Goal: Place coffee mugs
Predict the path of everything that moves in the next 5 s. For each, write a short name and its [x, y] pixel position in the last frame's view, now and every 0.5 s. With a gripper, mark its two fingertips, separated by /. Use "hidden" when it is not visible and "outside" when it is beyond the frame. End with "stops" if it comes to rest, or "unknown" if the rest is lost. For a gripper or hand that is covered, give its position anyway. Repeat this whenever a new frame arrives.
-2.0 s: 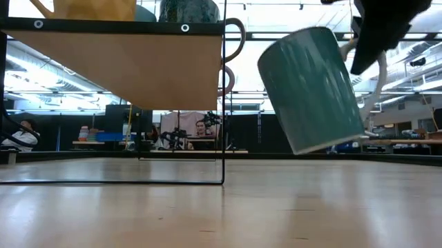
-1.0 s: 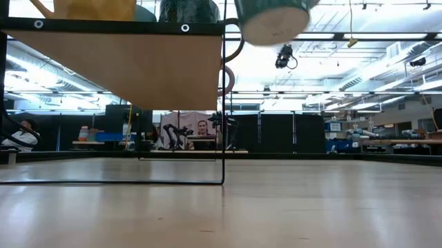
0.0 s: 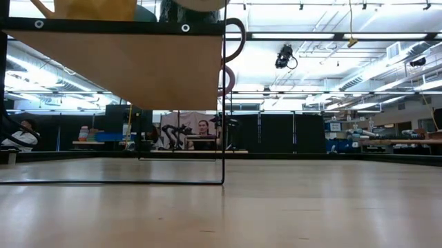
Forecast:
green mug with white handle: [200, 3] [182, 7] [180, 6] [176, 6] stops

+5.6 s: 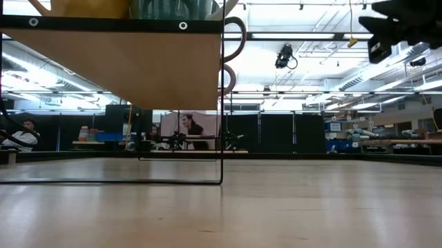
robot's right gripper: [372, 8]/[359, 20] [364, 32]/[353, 43] [357, 50]/[348, 59] stops

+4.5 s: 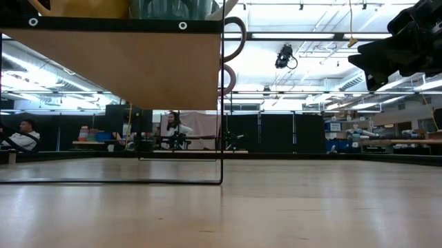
robot's left gripper: outside outside [111, 17]/[98, 6] [117, 36]/[107, 25] [118, 47]/[107, 37] [117, 62]/[107, 53] [117, 67]/[107, 58] [118, 62]/[107, 52] stops

